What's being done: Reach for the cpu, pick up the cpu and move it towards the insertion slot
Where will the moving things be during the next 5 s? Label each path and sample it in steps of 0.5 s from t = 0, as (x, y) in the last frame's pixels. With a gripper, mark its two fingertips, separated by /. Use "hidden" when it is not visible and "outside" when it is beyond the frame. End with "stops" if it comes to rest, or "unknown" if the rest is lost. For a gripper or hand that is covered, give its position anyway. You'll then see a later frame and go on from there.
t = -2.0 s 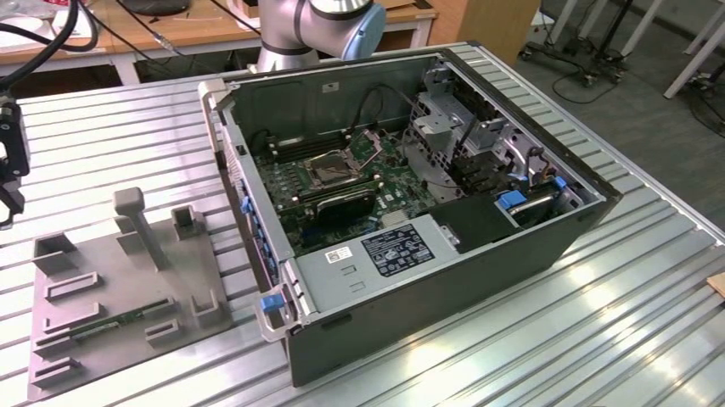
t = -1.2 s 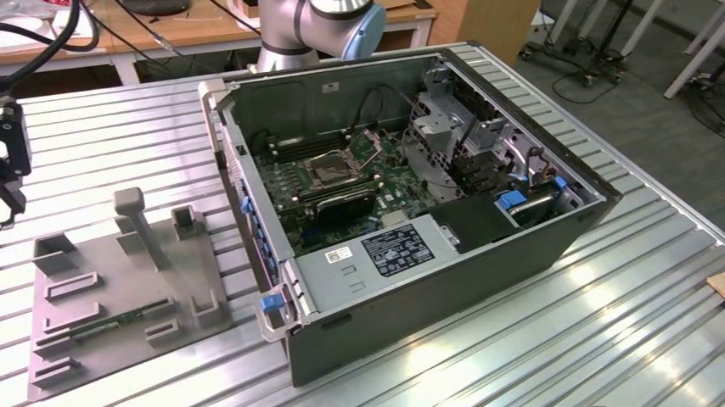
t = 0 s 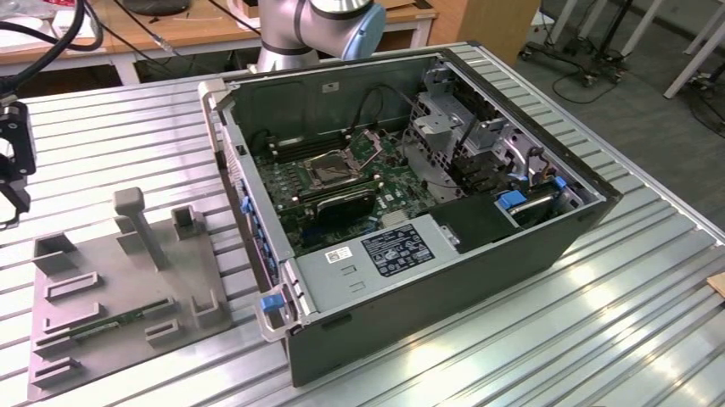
gripper: (42, 229)/outside (45, 228)/outside (49, 227)/outside (53, 226)/outside stops

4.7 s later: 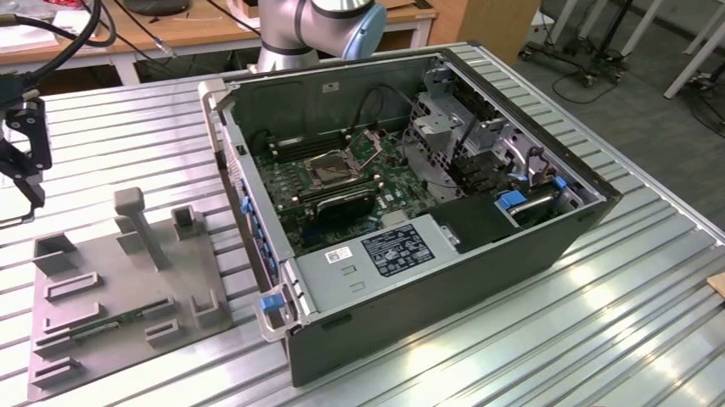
square silver CPU chip: (8, 208) (7, 207) (8, 207) (11, 206) (18, 204) (25, 203) (31, 202) (36, 200) (42, 199) stops
gripper: (56, 224)/(2, 239) (55, 223)/(1, 238) (55, 223)/(1, 238) (60, 221)/(6, 236) (66, 220)/(13, 235) (74, 217)/(22, 232) (81, 216)/(29, 230) (86, 214)/(34, 229) (90, 213)/(38, 228) stops

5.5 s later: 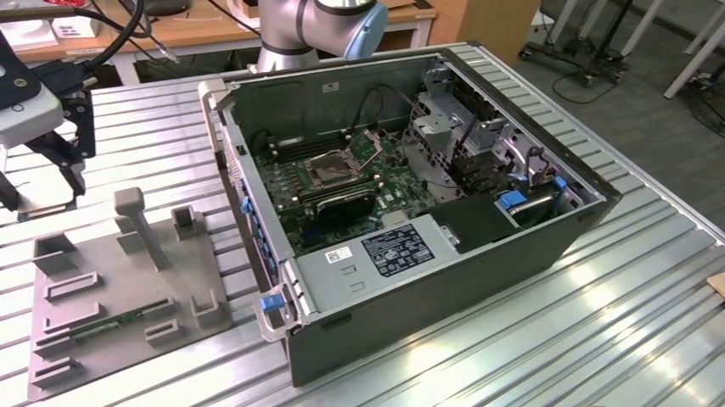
square silver CPU chip: (46, 197) (46, 197) (48, 196) (52, 194) (59, 192) (60, 191) (57, 189) stops
gripper: (93, 212)/(42, 226) (93, 211)/(42, 226) (93, 211)/(42, 226) (99, 210)/(48, 224) (106, 208)/(56, 222) (106, 208)/(56, 222) (104, 205)/(54, 219) stops

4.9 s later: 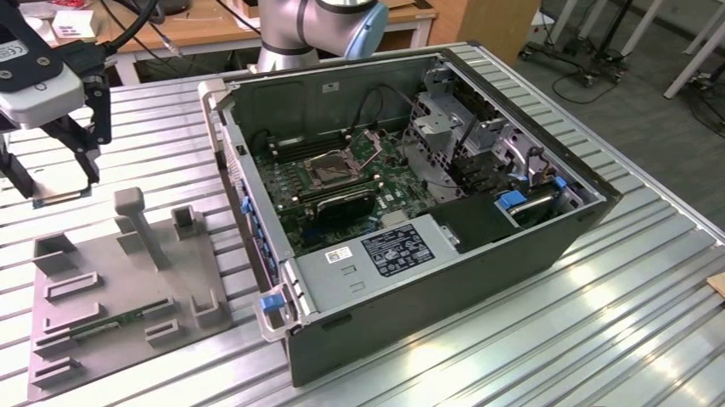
square silver CPU chip: (59, 183) (59, 183) (61, 183) (65, 182) (73, 180) (81, 178) (88, 176) (94, 175) (101, 174) (106, 172) (111, 172)
gripper: (106, 200)/(55, 214) (106, 200)/(55, 214) (107, 200)/(56, 214) (111, 199)/(61, 212) (118, 197)/(68, 210) (125, 195)/(75, 208) (130, 193)/(81, 207) (135, 192)/(87, 205) (140, 191)/(92, 204) (146, 189)/(99, 202) (151, 188)/(104, 201)

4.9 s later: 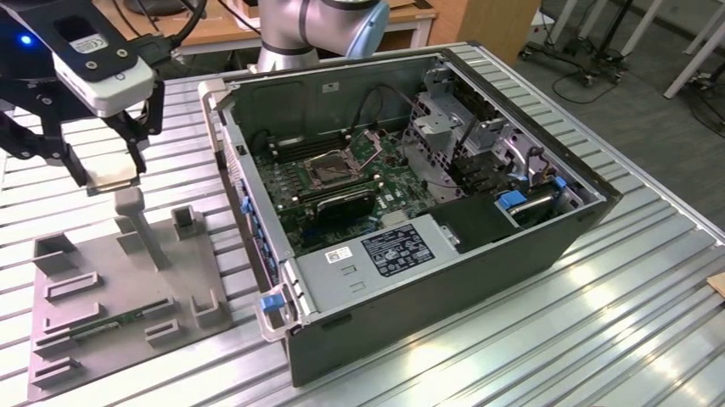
square silver CPU chip: (110, 172) (116, 171) (123, 170) (130, 168) (137, 167) (141, 166) (144, 165) (146, 164) (149, 164) stops
gripper: (150, 188)/(103, 201) (155, 187)/(108, 200) (160, 186)/(113, 198) (166, 184)/(120, 197) (172, 183)/(126, 195) (177, 181)/(132, 193) (182, 180)/(138, 192) (183, 179)/(139, 192) stops

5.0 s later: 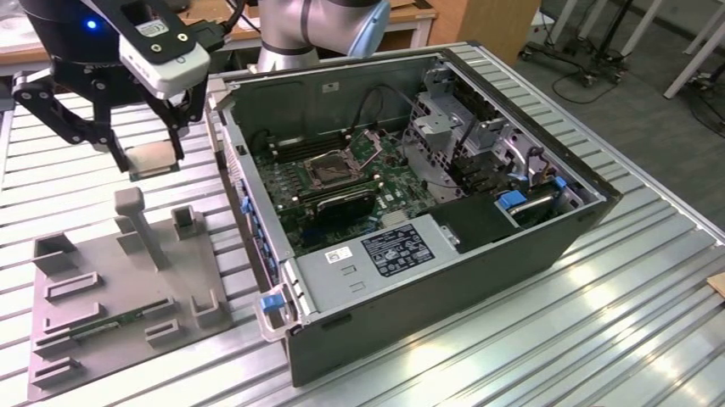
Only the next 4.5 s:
square silver CPU chip: (151, 159) (165, 156) (186, 152) (204, 149) (219, 146) (228, 144) (236, 142) (245, 141) (254, 139) (258, 138)
gripper: (186, 174)/(142, 186) (198, 171)/(154, 183) (216, 167)/(173, 178) (232, 163)/(191, 174) (246, 159)/(206, 170) (257, 156)/(219, 167) (266, 154)/(228, 164) (273, 152)/(235, 163) (277, 151)/(239, 162) (281, 150)/(244, 160)

